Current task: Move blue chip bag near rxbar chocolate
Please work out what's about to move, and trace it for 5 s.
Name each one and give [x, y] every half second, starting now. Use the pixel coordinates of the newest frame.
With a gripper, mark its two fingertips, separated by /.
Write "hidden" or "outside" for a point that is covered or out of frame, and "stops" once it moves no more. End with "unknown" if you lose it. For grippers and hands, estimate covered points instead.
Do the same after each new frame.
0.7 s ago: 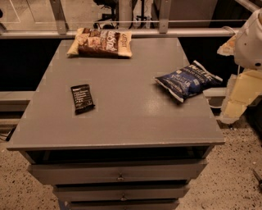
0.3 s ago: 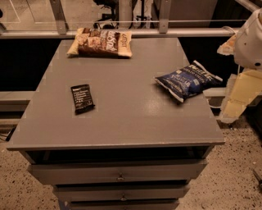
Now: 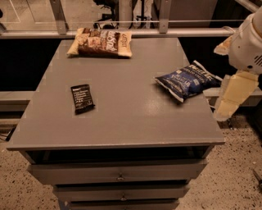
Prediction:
blue chip bag: [188, 81] [188, 81] [188, 81] [186, 79] [183, 76] [178, 72] [174, 69] [147, 70] [126, 72] [110, 75] [107, 79]
robot gripper with yellow fingers: [219, 118]/[215, 51] [193, 111]/[197, 57] [175, 101]/[182, 67] [171, 90]/[175, 71] [168, 81]/[171, 69] [166, 73]/[169, 64] [165, 64]/[167, 58] [139, 66]/[141, 59] [116, 69]/[118, 62] [99, 73]/[102, 66] [95, 80]/[99, 62]

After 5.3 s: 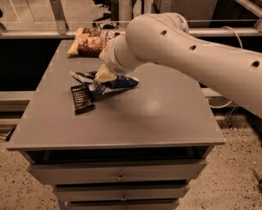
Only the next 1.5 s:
blue chip bag: [106, 82] [104, 89] stops
robot gripper with yellow fingers: [93, 86]/[100, 57] [94, 100]/[107, 47] [106, 102]/[121, 42] [117, 98]/[133, 41]

